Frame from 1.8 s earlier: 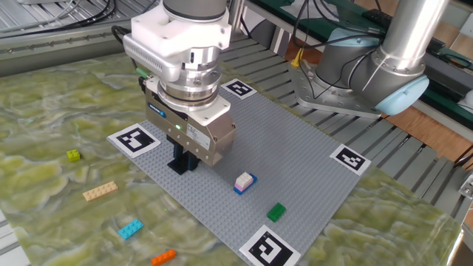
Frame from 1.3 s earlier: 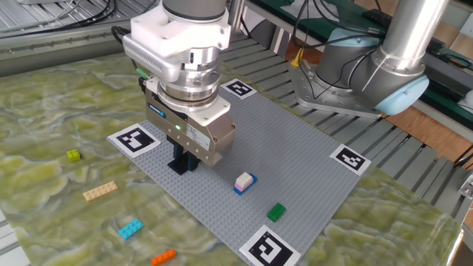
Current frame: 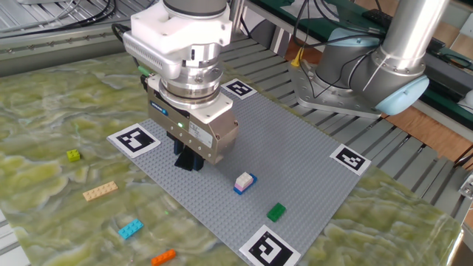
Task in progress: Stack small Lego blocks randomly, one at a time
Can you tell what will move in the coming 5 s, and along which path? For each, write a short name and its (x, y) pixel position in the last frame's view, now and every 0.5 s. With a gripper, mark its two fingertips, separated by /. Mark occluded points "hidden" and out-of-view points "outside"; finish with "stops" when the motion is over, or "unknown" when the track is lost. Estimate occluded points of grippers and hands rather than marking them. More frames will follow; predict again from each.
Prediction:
gripper: (197, 168)/(179, 155) (200, 162)/(182, 150) (206, 158)/(188, 147) (211, 161)/(183, 145) (212, 162)/(185, 146) (217, 160)/(190, 145) stops

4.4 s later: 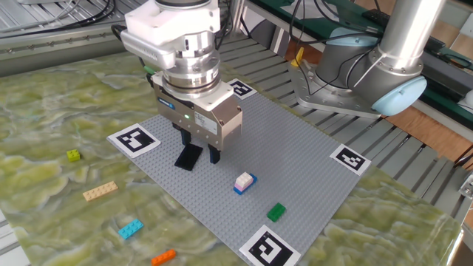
gripper: (215, 162)/(189, 146) (216, 163)/(190, 147) (218, 163)/(192, 148) (215, 160)/(189, 144) (218, 161)/(192, 145) (217, 163)/(191, 147) (219, 164)/(193, 149) (220, 165)/(195, 150) (217, 163)/(191, 148) (220, 168)/(193, 152) (222, 179)/(196, 162)

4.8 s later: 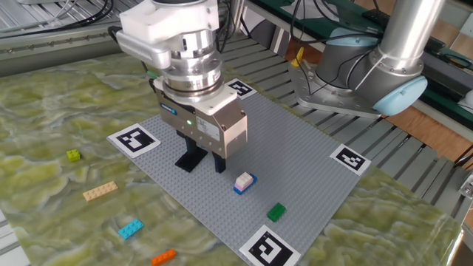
gripper: (221, 171)/(195, 155) (222, 181)/(196, 164) (221, 186)/(195, 168) (223, 188)/(196, 170) (225, 189)/(198, 171) (225, 192)/(199, 173) (226, 193)/(199, 175) (224, 189)/(198, 170) (219, 185)/(193, 166) stops

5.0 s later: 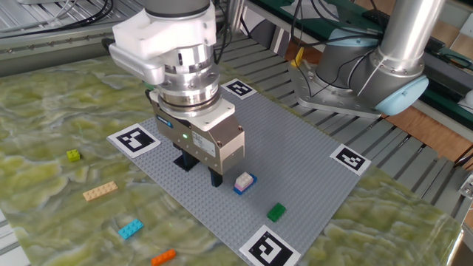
gripper: (217, 186)/(190, 168) (215, 184)/(189, 166) (215, 185)/(188, 167) (214, 182)/(188, 165) (214, 175)/(188, 158) (215, 169)/(189, 153) (217, 167)/(191, 152) stops

